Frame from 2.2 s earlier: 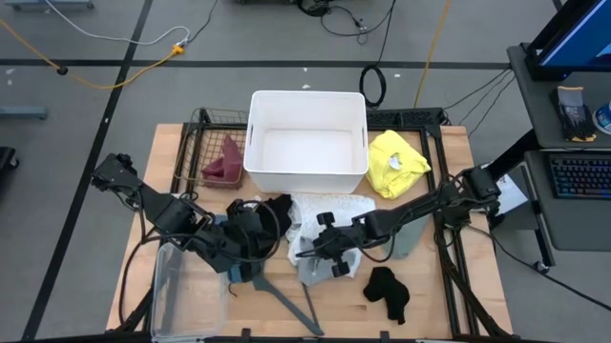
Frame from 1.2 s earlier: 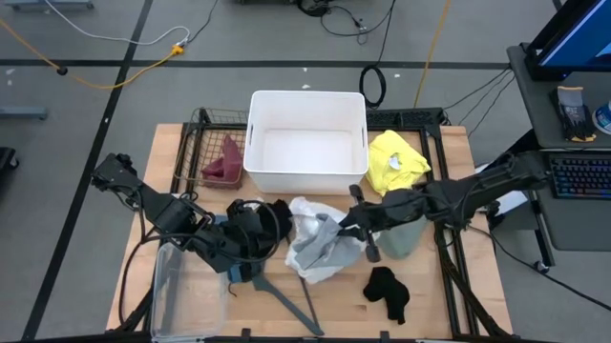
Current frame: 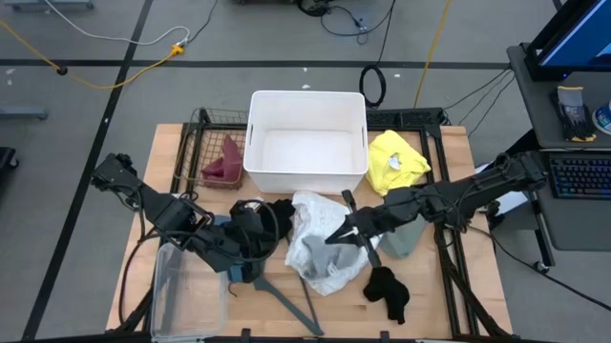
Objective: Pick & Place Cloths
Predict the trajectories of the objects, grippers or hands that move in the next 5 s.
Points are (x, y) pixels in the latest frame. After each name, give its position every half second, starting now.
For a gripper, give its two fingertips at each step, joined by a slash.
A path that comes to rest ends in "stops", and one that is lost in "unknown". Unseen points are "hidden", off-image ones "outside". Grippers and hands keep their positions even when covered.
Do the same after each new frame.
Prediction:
light gray sock: (328, 255) (327, 256) (326, 257) (326, 257) (326, 257) (326, 257) (328, 255) (328, 249) (327, 242) (324, 236) (322, 227)
robot's left gripper: (277, 237)/(278, 244) (277, 238)/(278, 244) (277, 238)/(278, 244) (277, 238)/(278, 244) (277, 238)/(278, 244) (277, 238)/(279, 244) (280, 239)/(281, 245) (297, 235)/(298, 242) (310, 224)/(309, 239) (327, 207)/(329, 233) (328, 208)/(330, 230)
robot's right gripper: (326, 241)/(325, 241) (339, 258)/(337, 252) (336, 279)/(328, 261) (331, 273)/(326, 257) (330, 266)/(329, 263) (332, 263)/(332, 263) (336, 254)/(336, 254) (340, 238)/(340, 238) (339, 230)/(339, 230) (332, 220)/(332, 220) (324, 216)/(324, 216)

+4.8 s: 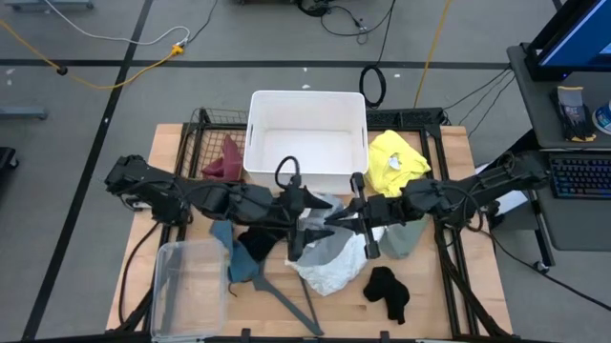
light gray sock: (323, 232) (322, 221) (313, 223) (261, 216) (241, 202) (229, 186) (227, 133) (199, 96) (202, 116) (205, 127) (210, 148)
robot's left gripper: (332, 207)/(333, 233) (327, 215)/(327, 223) (311, 218)/(311, 218) (266, 207)/(266, 208) (232, 198)/(232, 198) (234, 174)/(234, 175) (223, 129)/(223, 129) (196, 94)/(196, 94) (203, 101)/(203, 101) (206, 110)/(206, 110) (209, 134)/(209, 134)
robot's right gripper: (325, 220)/(325, 220) (323, 214)/(323, 214) (332, 224)/(331, 218) (351, 230)/(349, 218) (365, 223)/(363, 211) stops

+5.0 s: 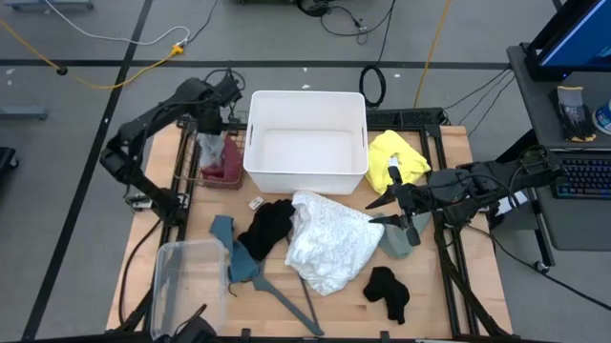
robot's left gripper: (209, 134)/(209, 134) (207, 144)/(209, 144) (211, 142)/(215, 142) (198, 146)/(216, 149) (202, 128)/(222, 131) (220, 127)/(236, 137) (244, 128)/(252, 145) (261, 169)/(264, 189) (266, 211)/(270, 231) (265, 223)/(271, 243) (266, 227)/(272, 246)
robot's right gripper: (369, 221)/(366, 209) (369, 221)/(366, 209) (369, 221)/(366, 209) (369, 221)/(366, 209) (369, 221)/(366, 210) (373, 233)/(369, 223) (375, 260)/(370, 249) (371, 263)/(366, 253) (369, 254)/(365, 243) stops

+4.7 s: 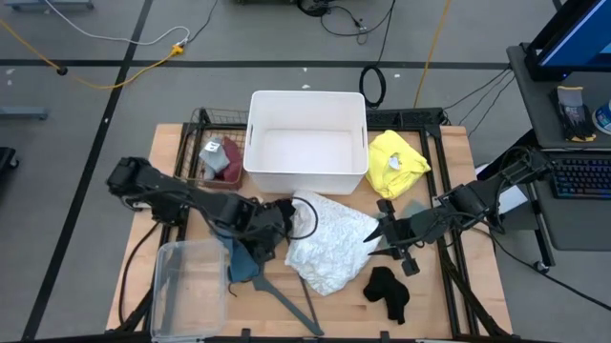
black sock with tag: (265, 228) (266, 227) (267, 227) (269, 230) (275, 237) (284, 232) (278, 231) (258, 250) (254, 227) (234, 178) (214, 130)
robot's left gripper: (265, 225)/(271, 244) (264, 227)/(269, 245) (258, 229)/(262, 246) (258, 241)/(258, 242) (260, 238)/(260, 238) (275, 221)/(275, 221) (257, 213)/(257, 213) (232, 233)/(232, 233) (253, 187)/(253, 187) (232, 111)/(232, 111) (204, 86)/(204, 86)

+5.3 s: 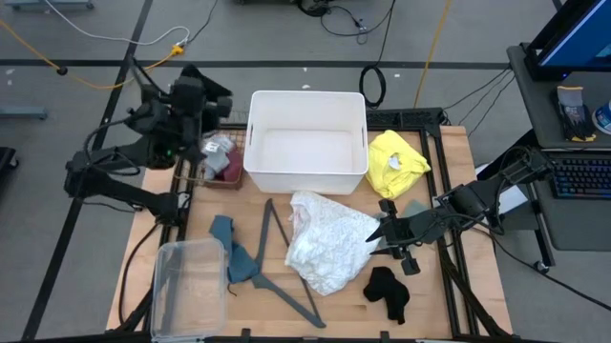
black sock with tag: (202, 101) (192, 106) (197, 122) (206, 134) (210, 144) stops
robot's left gripper: (191, 72)/(191, 72) (181, 69)/(181, 69) (197, 88)/(197, 88) (202, 114)/(202, 114) (216, 130)/(216, 130) (215, 133)/(215, 133) (212, 133)/(219, 134) (211, 136)/(230, 137) (203, 125)/(222, 123) (224, 110)/(234, 120) (239, 123)/(243, 141)
robot's right gripper: (371, 253)/(367, 242) (371, 253)/(368, 242) (371, 253)/(368, 242) (371, 253)/(368, 242) (371, 253)/(368, 242) (371, 253)/(368, 242) (371, 253)/(368, 242) (371, 253)/(368, 242) (371, 253)/(368, 242) (370, 252)/(368, 241) (376, 228)/(377, 218)

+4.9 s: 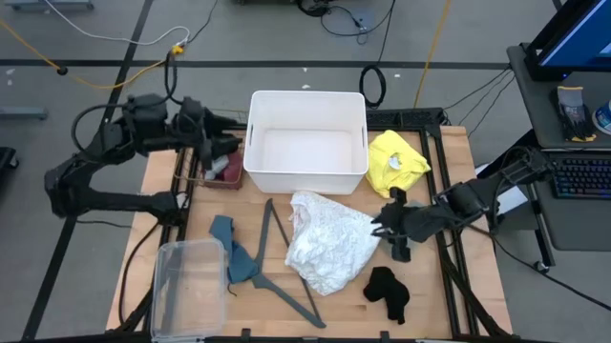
gray-green sock: (403, 232) (403, 232) (403, 232) (402, 231) (402, 231) (401, 231) (401, 231) (400, 233) (393, 248) (374, 252) (364, 246)
robot's left gripper: (237, 122)/(243, 138) (241, 123)/(243, 144) (241, 126)/(244, 146) (241, 126)/(244, 146) (241, 126)/(244, 146) (241, 126)/(244, 146) (241, 126)/(244, 146) (241, 126)/(244, 146) (241, 126)/(244, 146) (254, 131)/(257, 149) (293, 157)/(290, 178)
robot's right gripper: (372, 234)/(373, 223) (390, 237)/(390, 227) (395, 242)/(396, 233) (400, 248)/(403, 236) (401, 249)/(404, 235) (398, 253)/(401, 240) (399, 248)/(400, 244) (403, 255)/(403, 255) (398, 258)/(398, 258) (385, 253)/(385, 253) (375, 236)/(375, 236)

